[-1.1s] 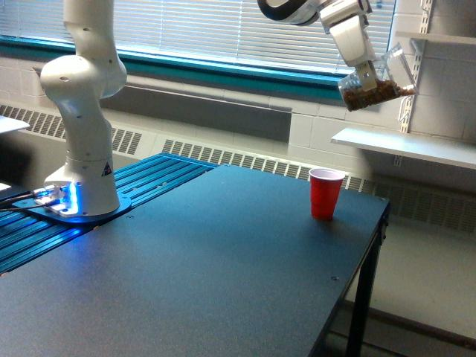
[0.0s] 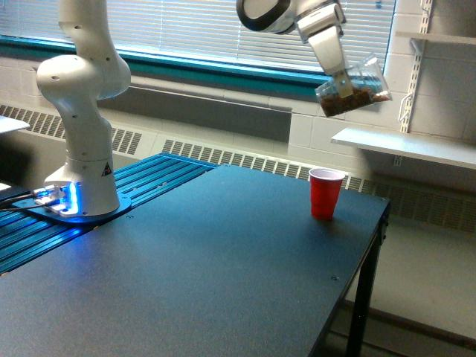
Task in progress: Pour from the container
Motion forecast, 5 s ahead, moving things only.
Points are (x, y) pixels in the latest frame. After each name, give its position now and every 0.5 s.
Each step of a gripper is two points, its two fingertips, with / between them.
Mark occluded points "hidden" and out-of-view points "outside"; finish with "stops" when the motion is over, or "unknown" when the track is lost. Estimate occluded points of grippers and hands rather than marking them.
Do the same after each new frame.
clear plastic beaker: (353, 89) (334, 89) (314, 100) (304, 112) (301, 126) (301, 133) (301, 140) stops
gripper: (348, 99)/(348, 98) (329, 97)/(328, 97) (310, 109)/(309, 108) (301, 120)/(300, 119) (298, 133)/(297, 133) (299, 140)/(297, 139) (298, 145)/(296, 145) (298, 148)/(297, 148) (298, 147)/(297, 147) (298, 145)/(297, 145) (299, 142)/(298, 142)

